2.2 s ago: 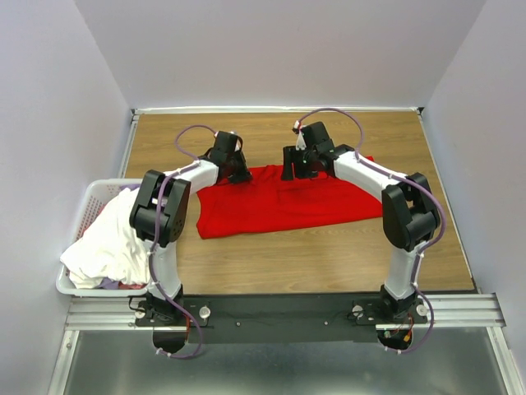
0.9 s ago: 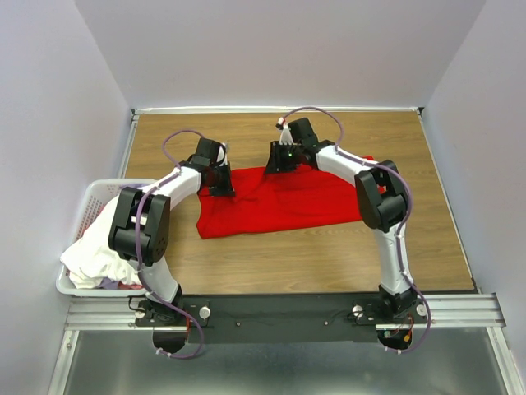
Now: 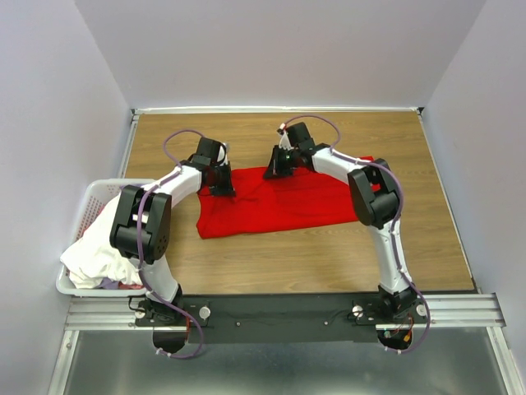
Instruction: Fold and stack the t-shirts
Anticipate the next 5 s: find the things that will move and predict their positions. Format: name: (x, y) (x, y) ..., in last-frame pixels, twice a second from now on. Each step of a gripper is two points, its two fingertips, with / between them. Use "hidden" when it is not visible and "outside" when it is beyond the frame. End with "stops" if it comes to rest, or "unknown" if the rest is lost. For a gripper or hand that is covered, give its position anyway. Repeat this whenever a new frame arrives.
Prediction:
red t-shirt: (291, 200) (290, 198) (290, 199) (291, 199) (291, 200) (291, 200) (299, 202) (300, 206) (298, 209) (308, 203) (321, 195)
robot's left gripper: (235, 194)/(235, 194) (237, 173)/(237, 173) (236, 185)/(236, 185) (234, 192)/(234, 192) (230, 206)/(230, 206) (217, 198)/(227, 197) (221, 203)/(224, 202) (229, 150)/(242, 149) (199, 127)/(219, 124) (196, 170)/(216, 167) (202, 171)/(221, 168)
robot's right gripper: (263, 178)/(263, 178) (268, 164)/(268, 164) (276, 183)/(276, 183) (277, 193)/(277, 193) (276, 204)/(276, 204) (293, 194)/(300, 195) (313, 215)/(320, 215) (292, 229)/(300, 229) (260, 168)/(264, 168) (264, 159)/(268, 160) (312, 136)/(317, 141)

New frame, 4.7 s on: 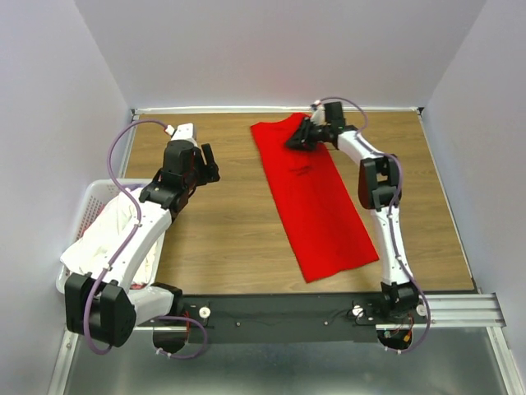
red t-shirt: (315, 199) (325, 192) (327, 191) (324, 191) (317, 192) (308, 192) (307, 192) (303, 193) (290, 194) stops
robot's left gripper: (197, 170)/(217, 167) (207, 172)/(226, 170) (219, 175)/(238, 174) (219, 178)/(238, 177) (218, 180)/(237, 179) (218, 183)/(236, 182) (225, 193)/(243, 191) (232, 201)/(249, 198) (227, 210)/(245, 207) (233, 232)/(251, 231) (244, 250)/(262, 252)
robot's right gripper: (286, 146)/(290, 148) (311, 140)/(317, 144) (312, 153)/(319, 155) (307, 146)/(313, 148) (287, 148)/(292, 152) (284, 152)/(291, 155) (305, 230)/(308, 230) (301, 262)/(305, 262) (261, 258)/(264, 257) (291, 243)/(304, 241) (325, 266)/(338, 267)

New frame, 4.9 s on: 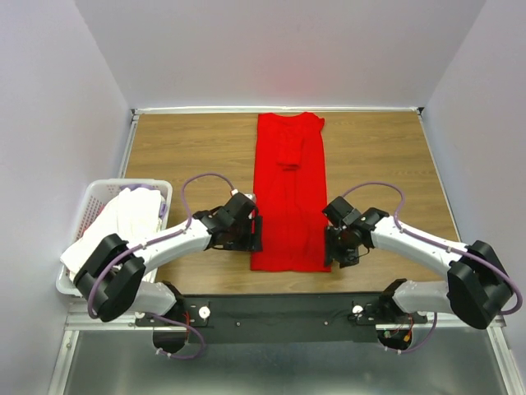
red t-shirt: (290, 194) (290, 194) (290, 194) (290, 194) (290, 194) (290, 194) (289, 191) (288, 187) (286, 183) stops
robot's left gripper: (244, 248)/(262, 249) (245, 253)/(263, 255) (248, 257)/(264, 260) (252, 258)/(262, 259) (249, 261)/(259, 263) (257, 264)/(257, 264) (253, 283)/(253, 283) (256, 215)/(256, 215) (254, 194)/(254, 194) (254, 190)/(254, 190) (245, 184)/(260, 185)
robot's right gripper: (325, 264)/(339, 265) (326, 265)/(334, 266) (327, 266)/(327, 266) (326, 266)/(326, 266) (325, 267)/(325, 267) (325, 267)/(325, 267) (319, 276)/(319, 276) (326, 217)/(326, 217) (325, 196)/(325, 196) (324, 193)/(324, 193) (320, 188)/(321, 189)

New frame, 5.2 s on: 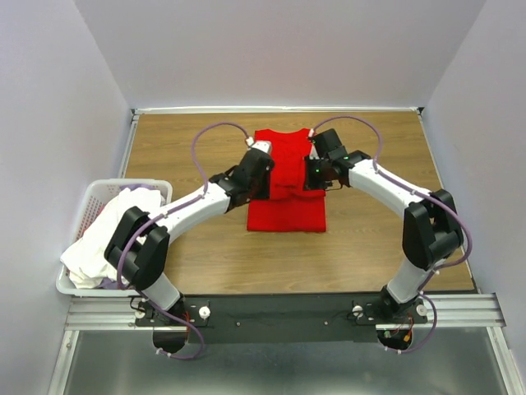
red t-shirt: (286, 181) (284, 185) (282, 188) (280, 192) stops
robot's left gripper: (262, 190)/(268, 191) (264, 217)/(266, 217) (263, 222)/(265, 222) (256, 230)/(258, 231) (252, 220)/(255, 220) (251, 232)/(251, 232) (230, 227)/(246, 226) (222, 223)/(242, 223) (225, 226)/(245, 227) (230, 233)/(250, 236) (233, 238)/(251, 240)
robot's right gripper: (305, 188)/(305, 188) (287, 202)/(287, 202) (290, 188)/(290, 188) (284, 172)/(284, 172) (291, 213)/(291, 213) (308, 242)/(308, 242) (317, 219)/(322, 221) (314, 242)/(325, 243) (318, 243)/(327, 245) (323, 245)/(323, 245) (321, 244)/(321, 244)

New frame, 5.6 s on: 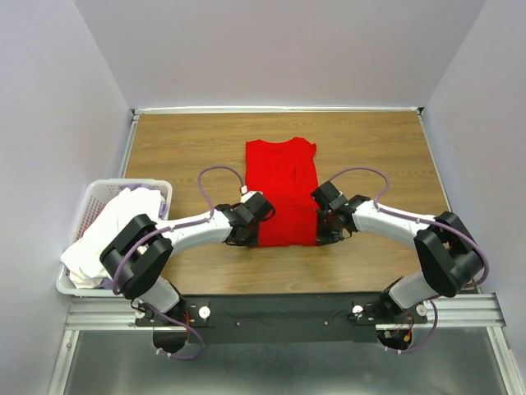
red t-shirt: (281, 194) (280, 198) (278, 211) (277, 205) (276, 200) (274, 198) (271, 196) (269, 196) (267, 195) stops
robot's left gripper: (249, 244)/(252, 244) (252, 260)/(252, 260) (250, 255)/(250, 255) (245, 216)/(245, 216) (240, 202)/(240, 202) (238, 185)/(238, 185) (235, 186)/(235, 186) (228, 187)/(231, 187) (221, 175)/(232, 172) (228, 181)/(230, 180) (220, 175)/(232, 170)
robot's right gripper: (319, 244)/(319, 244) (321, 254)/(321, 254) (327, 246)/(327, 246) (322, 202)/(322, 202) (315, 184)/(315, 184) (310, 174)/(310, 174) (304, 170)/(304, 170) (298, 168)/(303, 167) (290, 160)/(299, 160) (275, 162)/(279, 164) (274, 160)/(282, 165)

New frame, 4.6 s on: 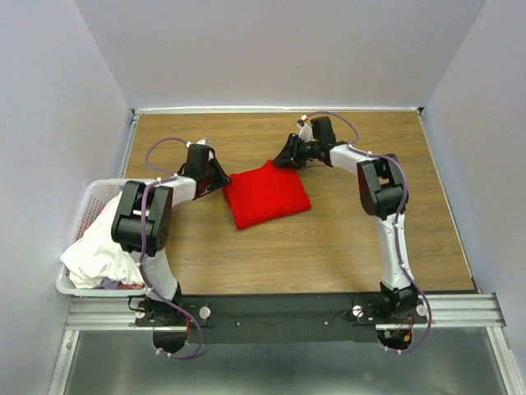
red t-shirt: (266, 195) (265, 193) (265, 193) (265, 193) (265, 193) (265, 192) (263, 190) (243, 176) (198, 153) (165, 149) (158, 149)
robot's left gripper: (228, 180)/(230, 180) (221, 169)/(234, 164) (243, 226)/(244, 226) (223, 218)/(231, 214) (211, 215)/(227, 207) (219, 206)/(235, 199) (230, 199)/(236, 197) (212, 169)/(212, 169) (163, 146)/(163, 146) (134, 141)/(134, 141) (120, 132)/(132, 132)
robot's right gripper: (273, 163)/(277, 166) (276, 160)/(283, 164) (283, 203)/(287, 208) (261, 198)/(265, 201) (243, 209)/(247, 213) (271, 171)/(283, 172) (294, 189)/(310, 188) (298, 186)/(315, 184) (302, 186)/(320, 183) stops

